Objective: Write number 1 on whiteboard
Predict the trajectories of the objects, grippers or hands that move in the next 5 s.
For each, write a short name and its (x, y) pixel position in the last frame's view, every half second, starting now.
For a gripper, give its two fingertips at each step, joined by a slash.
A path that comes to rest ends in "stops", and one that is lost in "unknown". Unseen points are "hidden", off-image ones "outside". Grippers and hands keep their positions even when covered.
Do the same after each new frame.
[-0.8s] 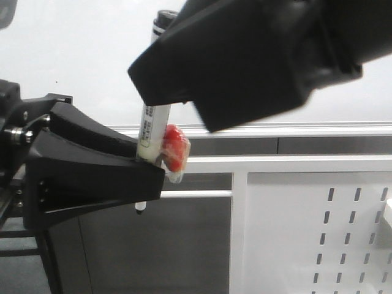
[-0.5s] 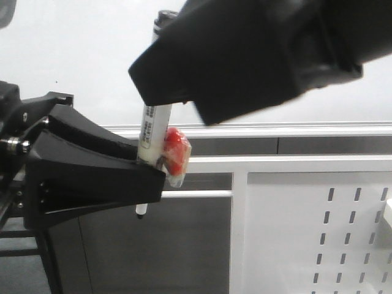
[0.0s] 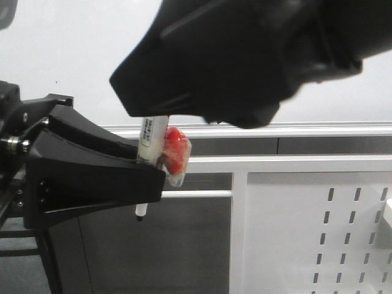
white marker with red magnet: (156, 118) (154, 87) (113, 66) (80, 52) (85, 78) (83, 74) (81, 71) (74, 63) stops
robot's left gripper: (165, 172)/(165, 181) (163, 135)/(165, 142) (138, 87)/(142, 90) (92, 79)/(98, 81) (97, 111)/(103, 113) (90, 126)/(96, 127) (94, 105)/(101, 106) (88, 91)/(95, 92) (87, 90)/(93, 91) (87, 90)/(94, 90) (86, 90)/(99, 91)
robot's right gripper: (170, 68)/(213, 42) outside outside outside outside outside outside stops

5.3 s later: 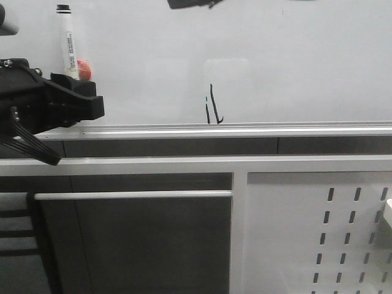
robot's left gripper: (83, 90)/(102, 91) (78, 89)/(108, 91) (65, 96)/(99, 99) (31, 87)/(50, 88) outside outside outside outside outside stops

